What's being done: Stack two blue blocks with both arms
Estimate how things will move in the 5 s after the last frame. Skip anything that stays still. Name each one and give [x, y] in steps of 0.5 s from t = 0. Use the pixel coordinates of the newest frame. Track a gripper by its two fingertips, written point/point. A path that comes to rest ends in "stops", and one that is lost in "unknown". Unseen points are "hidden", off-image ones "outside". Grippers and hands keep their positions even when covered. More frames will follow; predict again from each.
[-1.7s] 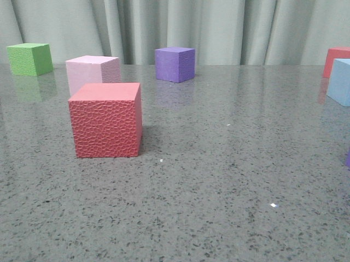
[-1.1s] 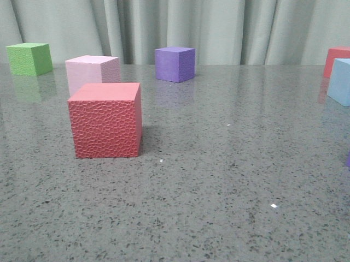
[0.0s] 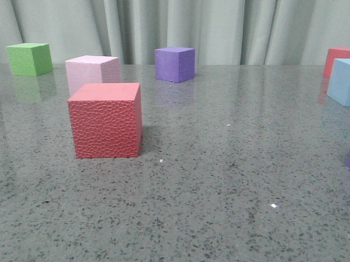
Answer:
light blue block: [348, 82] [348, 82] [348, 82] [348, 82] [348, 82] [348, 82] [348, 82] [347, 82] [336, 36] [270, 29] [213, 51]
robot's right gripper: outside outside outside outside outside outside [335, 68]/outside [336, 78]/outside [329, 36]/outside [248, 15]/[280, 21] [191, 43]/[220, 50]

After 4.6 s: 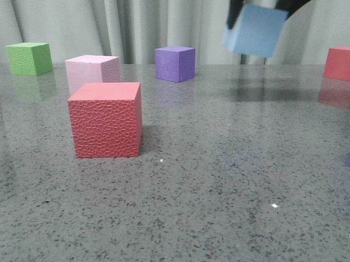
light blue block: [255, 31] [202, 56] [199, 72] [197, 77] [197, 79] stops
robot's right gripper: [232, 24]/[264, 30] [185, 48]/[214, 55] [180, 67]/[209, 73] [176, 66]/[211, 74] [189, 34]/[226, 41] outside outside outside outside outside outside

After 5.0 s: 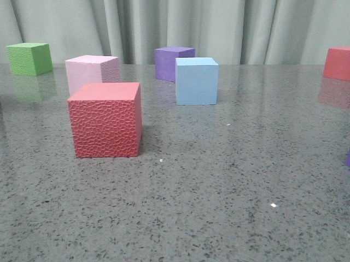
light blue block: hidden hidden hidden hidden hidden hidden hidden [73, 1] [155, 8] [189, 21] [192, 25]
robot's left gripper: outside outside outside outside outside outside outside outside outside [173, 2]/outside [170, 2]/outside

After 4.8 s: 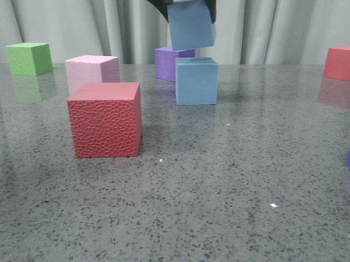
light blue block: [191, 25] [192, 26] [193, 26] [194, 32] [194, 35] [195, 40] stops
robot's left gripper: [171, 2]/outside [171, 2]/outside [173, 2]/outside [174, 10]/[200, 6] [174, 12]/[200, 8] [173, 17]/[203, 13] [169, 13]/[211, 6] outside outside outside outside

